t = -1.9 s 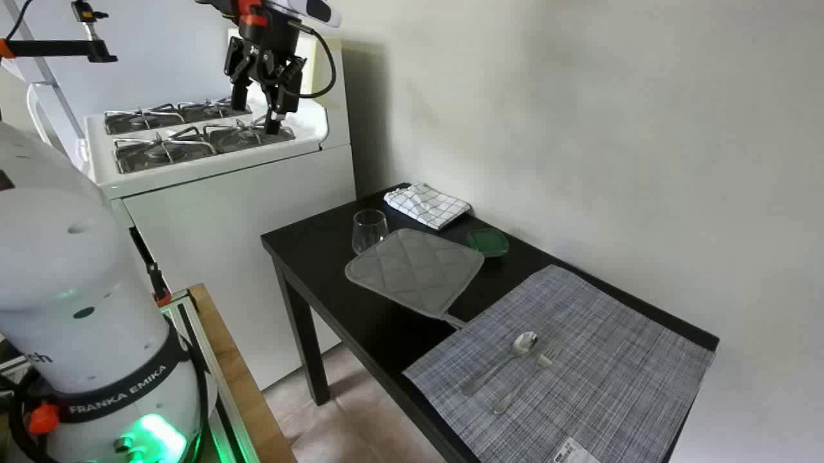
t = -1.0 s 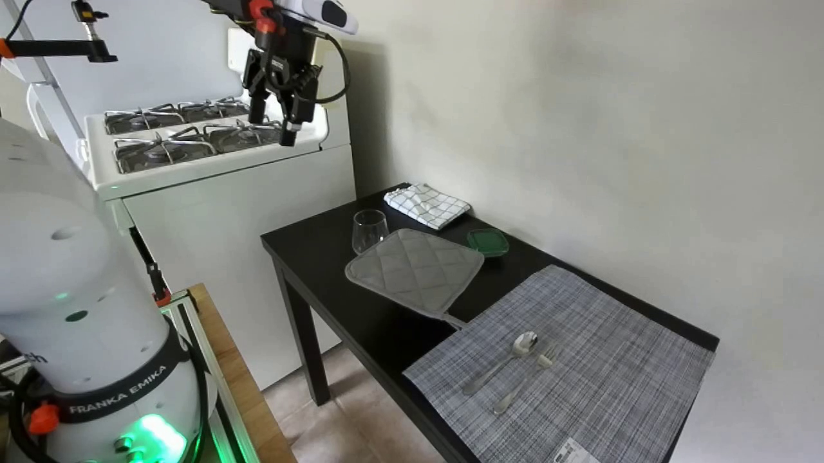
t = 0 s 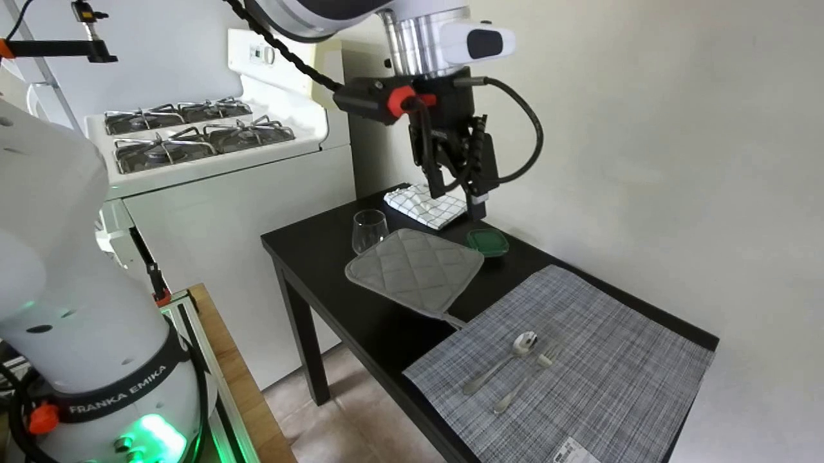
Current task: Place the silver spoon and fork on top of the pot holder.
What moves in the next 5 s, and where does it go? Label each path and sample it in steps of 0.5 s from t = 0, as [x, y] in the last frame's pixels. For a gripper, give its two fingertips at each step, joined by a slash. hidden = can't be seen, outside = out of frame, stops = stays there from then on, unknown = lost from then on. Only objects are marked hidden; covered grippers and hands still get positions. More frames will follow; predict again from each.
gripper: [485, 222]/[447, 201] [500, 232]/[461, 210] [500, 276]/[465, 243] [517, 302]/[479, 263] [526, 326]/[486, 288] [526, 347]/[488, 308] [522, 361]/[487, 320] [522, 366]/[490, 326] [516, 366]/[493, 336] [515, 368]/[491, 335] [507, 366]/[492, 346]

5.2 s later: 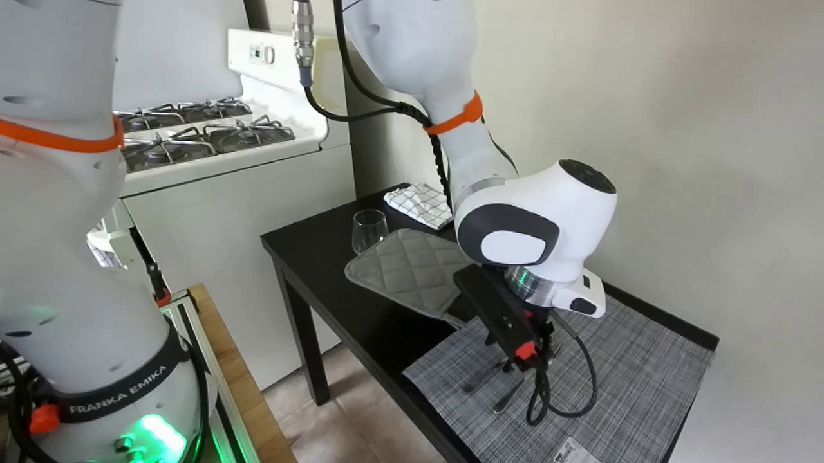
silver spoon: [502, 363] [498, 360] [499, 359] [499, 345] [497, 301] [495, 256] [444, 242] [393, 231] [401, 243] [407, 254] [407, 260]
gripper: [508, 369]/[490, 345] [504, 364]/[496, 353] [502, 360]/[499, 356] [506, 358]/[504, 355] [532, 325]/[528, 322] [506, 251]/[502, 249] [440, 216]/[436, 215] [399, 230]/[395, 228] [408, 241]/[405, 239] [412, 252]/[409, 250] [412, 257]/[408, 256]

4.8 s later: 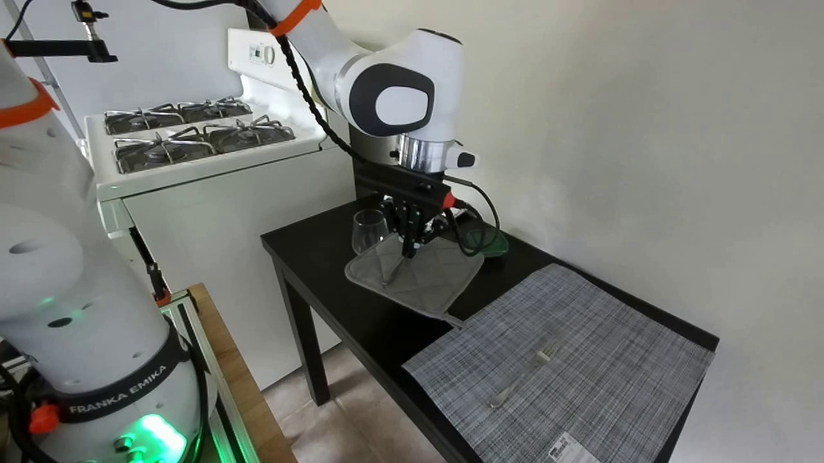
gripper: [411, 256]/[407, 255] [414, 259]/[411, 258] [425, 262]/[402, 254] [454, 254]/[411, 238] [516, 291]/[468, 263] [546, 338]/[501, 301] [554, 367]/[512, 326] [556, 382]/[517, 342] [541, 375]/[525, 357] [547, 382]/[516, 348] [536, 371]/[526, 360]

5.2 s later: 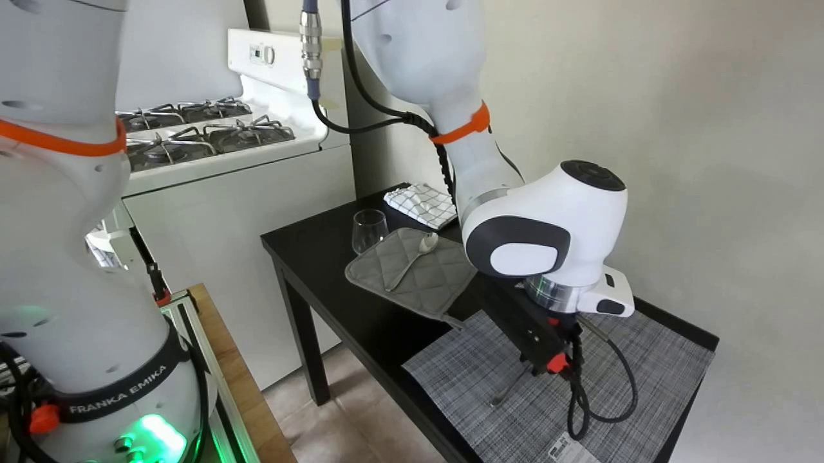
silver fork: [525, 372] [525, 372] [525, 371] [526, 369] [529, 357] [523, 319] [494, 273] [467, 250] [447, 246] [436, 253] [434, 256]
gripper: [536, 372]/[526, 361] [547, 383]/[516, 349] [541, 379]/[520, 357] [533, 371]/[530, 368] [541, 364]/[538, 361] [533, 319]/[529, 315] [505, 264]/[501, 261] [477, 242]/[473, 239] [455, 237]/[452, 235] [444, 249]/[441, 247] [442, 253]/[439, 251]

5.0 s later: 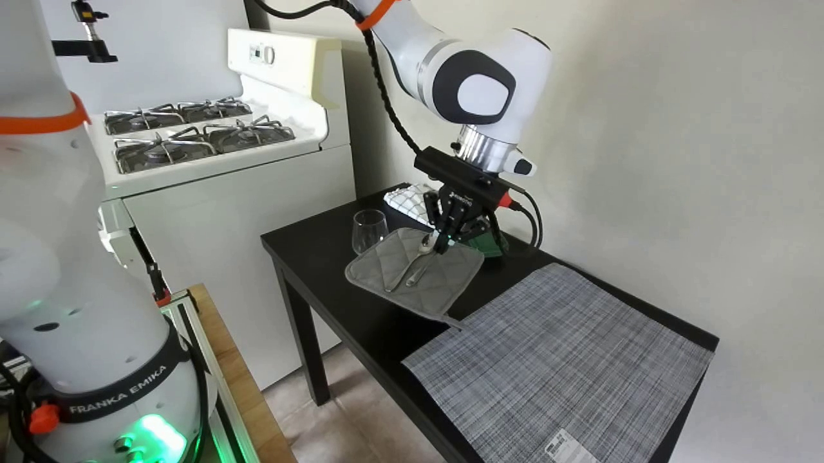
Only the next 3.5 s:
gripper: [442, 253]/[439, 251] [441, 254]/[438, 252] [438, 258]/[434, 256] [439, 263]/[426, 255] [455, 257]/[419, 237] [467, 217]/[423, 200] [474, 169]/[427, 157] [472, 151]/[425, 141]

